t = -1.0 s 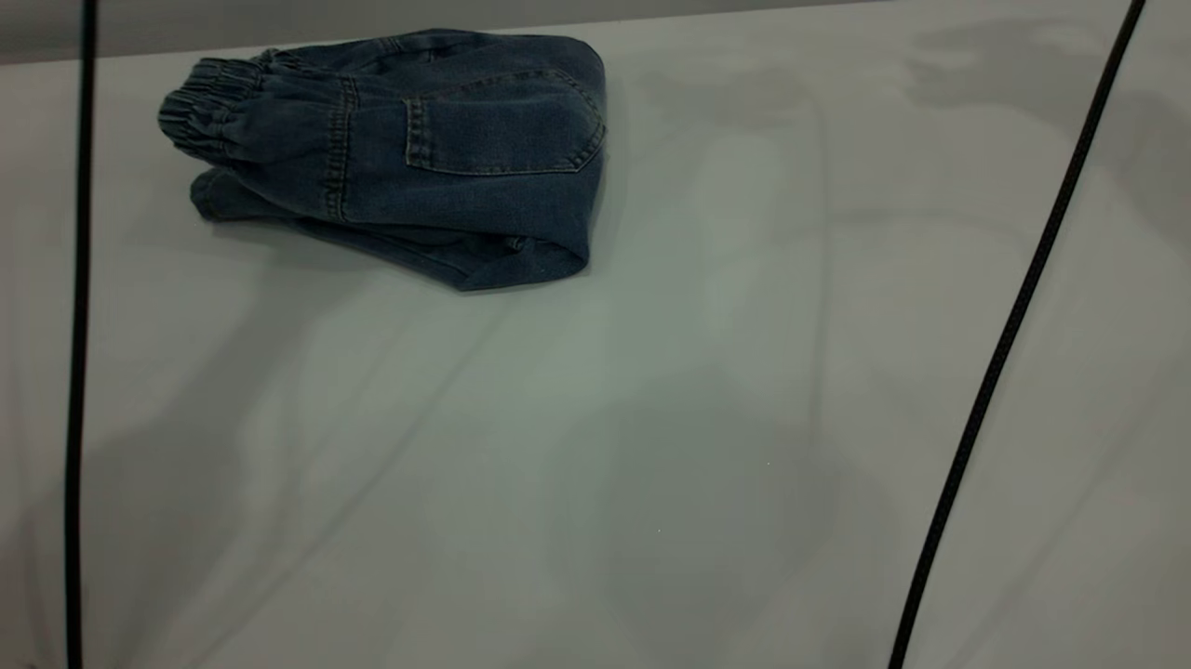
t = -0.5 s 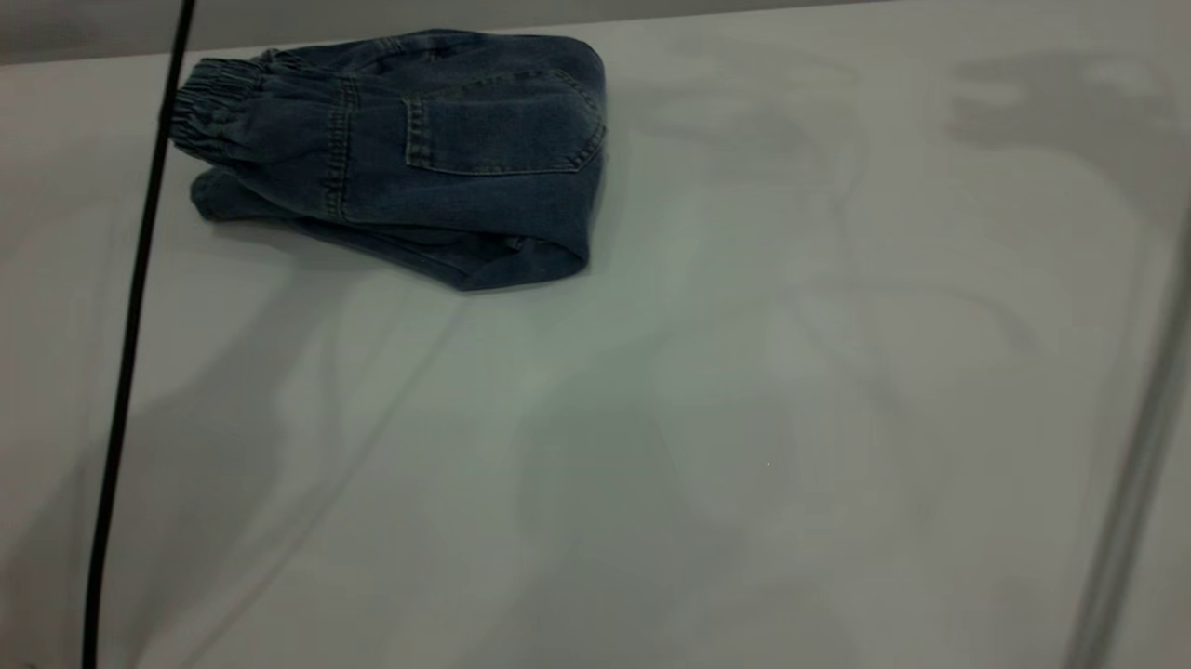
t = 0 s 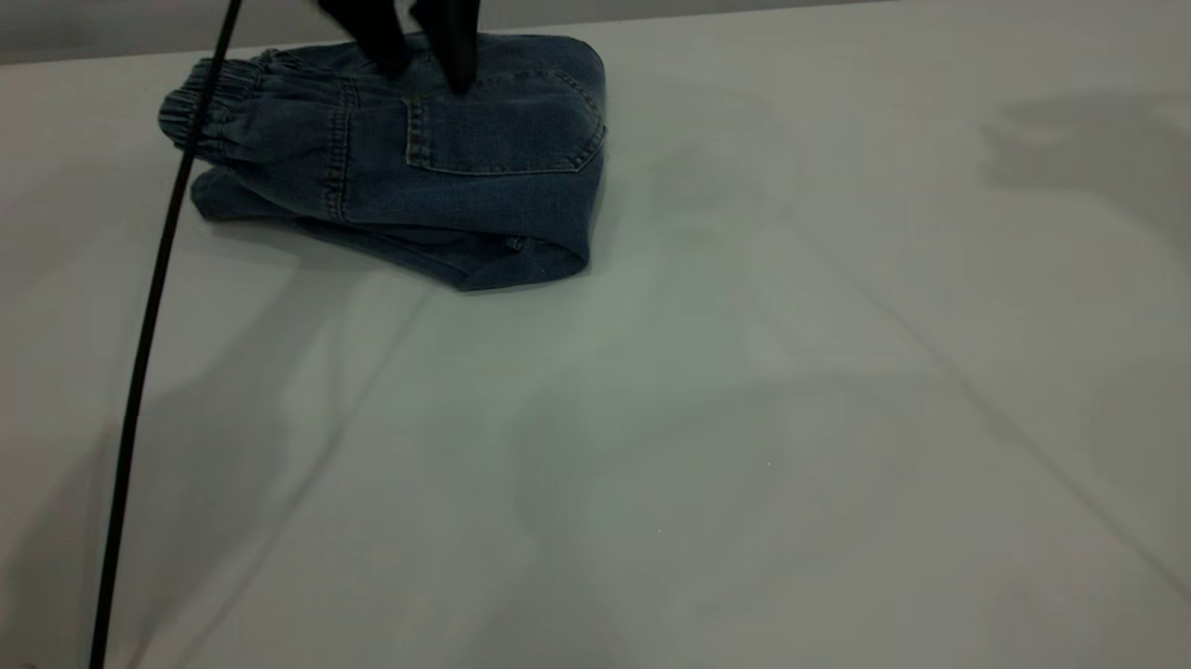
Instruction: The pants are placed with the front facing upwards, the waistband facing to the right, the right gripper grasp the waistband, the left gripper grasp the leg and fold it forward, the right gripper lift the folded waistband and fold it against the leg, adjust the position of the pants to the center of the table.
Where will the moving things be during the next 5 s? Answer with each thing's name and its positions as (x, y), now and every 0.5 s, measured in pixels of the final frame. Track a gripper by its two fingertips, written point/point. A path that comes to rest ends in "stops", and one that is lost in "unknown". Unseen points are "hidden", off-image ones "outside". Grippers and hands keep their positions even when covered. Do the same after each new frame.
folded blue denim pants: (406, 151) (410, 152) (417, 154) (528, 188) (636, 232) stops
robot's left gripper: (414, 64)/(467, 73) (404, 157)/(454, 168) (417, 205)/(465, 216) (535, 241)/(588, 249) (641, 285)/(705, 294) (649, 235)/(713, 244) outside outside outside stops

